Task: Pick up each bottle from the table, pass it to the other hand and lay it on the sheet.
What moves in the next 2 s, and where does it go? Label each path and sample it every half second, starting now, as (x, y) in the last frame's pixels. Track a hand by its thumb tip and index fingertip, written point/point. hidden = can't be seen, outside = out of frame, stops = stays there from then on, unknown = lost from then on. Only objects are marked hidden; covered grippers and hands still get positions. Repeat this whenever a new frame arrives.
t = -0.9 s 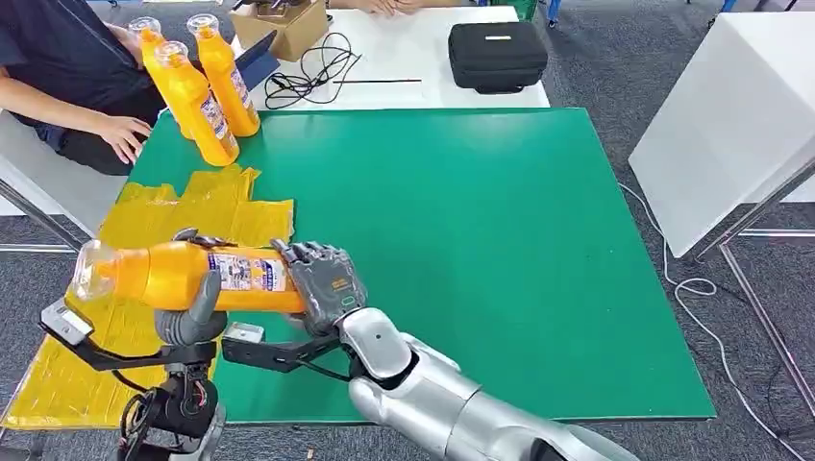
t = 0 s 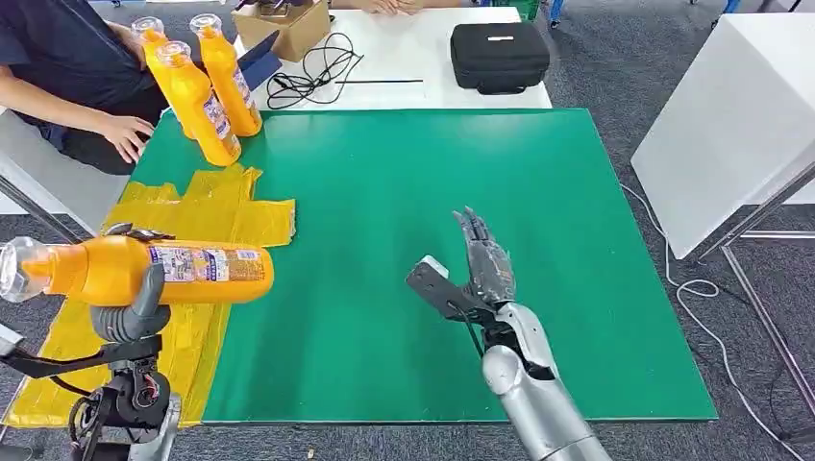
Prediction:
orange juice bottle: (143, 271) (73, 317) (20, 358) (4, 388) (172, 323)
left robot hand: (157, 267)/(124, 228) (69, 306)/(18, 278) outside outside (208, 348)/(218, 293)
right robot hand: (461, 281)/(455, 213) (439, 271)/(456, 218) (422, 278)/(433, 219) (432, 287)/(438, 224) (486, 298)/(489, 232)

